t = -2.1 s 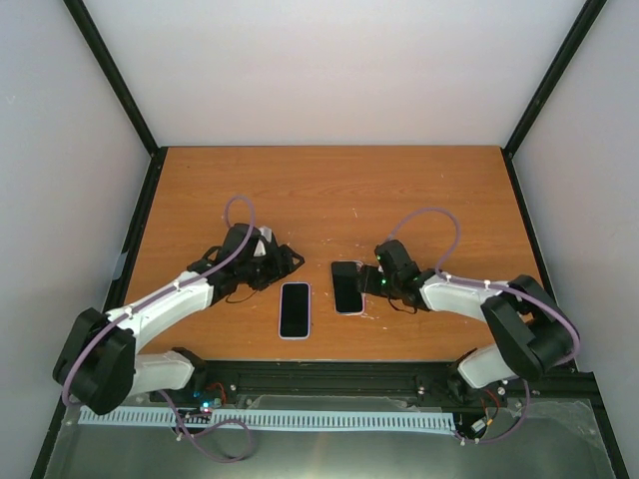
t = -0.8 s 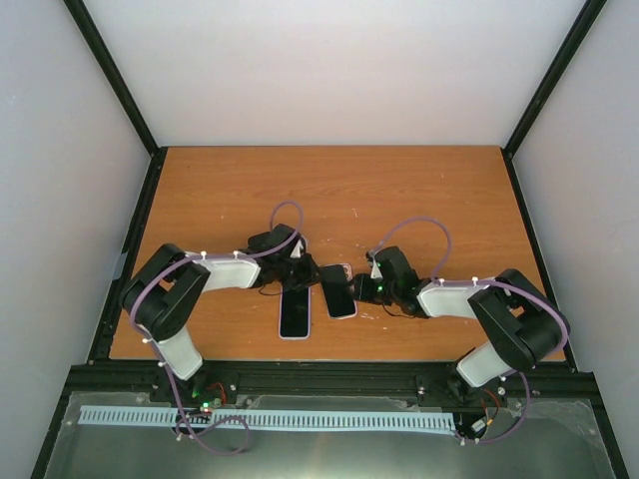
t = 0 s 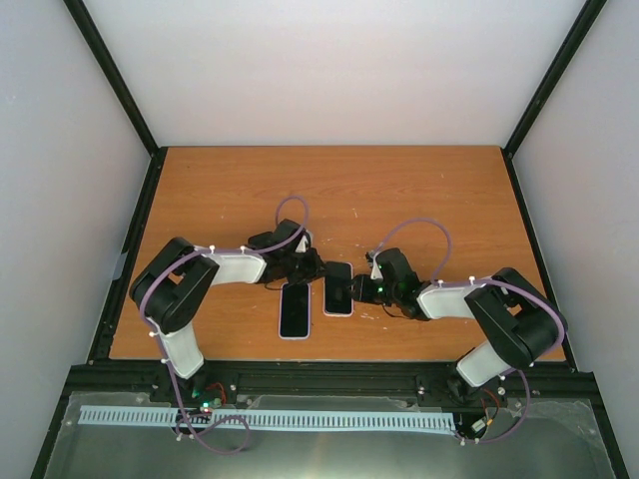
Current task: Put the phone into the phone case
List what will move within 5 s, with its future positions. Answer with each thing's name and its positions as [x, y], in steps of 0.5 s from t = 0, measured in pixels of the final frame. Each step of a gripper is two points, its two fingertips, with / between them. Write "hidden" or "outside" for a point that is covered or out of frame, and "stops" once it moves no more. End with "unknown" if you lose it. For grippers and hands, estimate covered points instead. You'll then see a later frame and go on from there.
pink phone case: [338, 289] [341, 290] [341, 290] [339, 290] [337, 289] [334, 289] [331, 289] [328, 280] [330, 279] [329, 283] [328, 285]
robot's left gripper: [327, 274]/[331, 272] [324, 278]/[336, 273] [326, 282]/[332, 279] [326, 285]/[330, 283] [323, 286]/[329, 283] [321, 287]/[329, 283] [318, 289]/[332, 282] [303, 263]/[322, 251] [307, 256]/[313, 253] [312, 256]/[313, 255] [312, 257]/[312, 256]
robot's right gripper: [344, 288]/[351, 289] [348, 290]/[357, 292] [346, 289]/[355, 292] [344, 286]/[352, 290] [342, 284]/[348, 289] [336, 284]/[341, 290] [336, 289]/[338, 291] [336, 280]/[337, 281] [339, 278]/[339, 279] [338, 284]/[337, 285] [338, 285]/[336, 286]

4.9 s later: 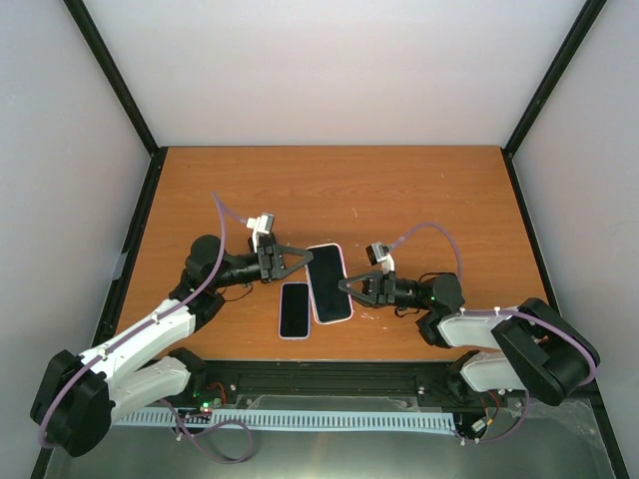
black phone: [329, 283] [327, 285] [327, 285] [327, 269] [327, 258] [330, 259] [330, 268] [331, 277] [335, 282] [341, 285] [348, 287]
pink phone case: [329, 284] [327, 285] [327, 285] [327, 270] [327, 259] [330, 260] [330, 269] [331, 277] [335, 282] [342, 286] [348, 288]
robot's left gripper: [312, 257]/[312, 256] [310, 258]/[311, 256] [310, 257]/[310, 256] [308, 266]/[311, 261] [316, 279]/[318, 277] [317, 277]/[318, 276] [308, 260]/[315, 256] [313, 251]/[314, 251] [302, 254]/[317, 249] [270, 264]/[296, 254] [256, 269]/[283, 258]
robot's right gripper: [338, 285]/[337, 286] [336, 286]/[335, 287] [337, 286]/[335, 287] [338, 273]/[337, 274] [336, 259]/[336, 260] [339, 259]/[339, 260] [339, 271]/[340, 271] [339, 280]/[339, 280] [342, 281]/[343, 281] [349, 294]/[351, 295] [349, 283]/[355, 285]

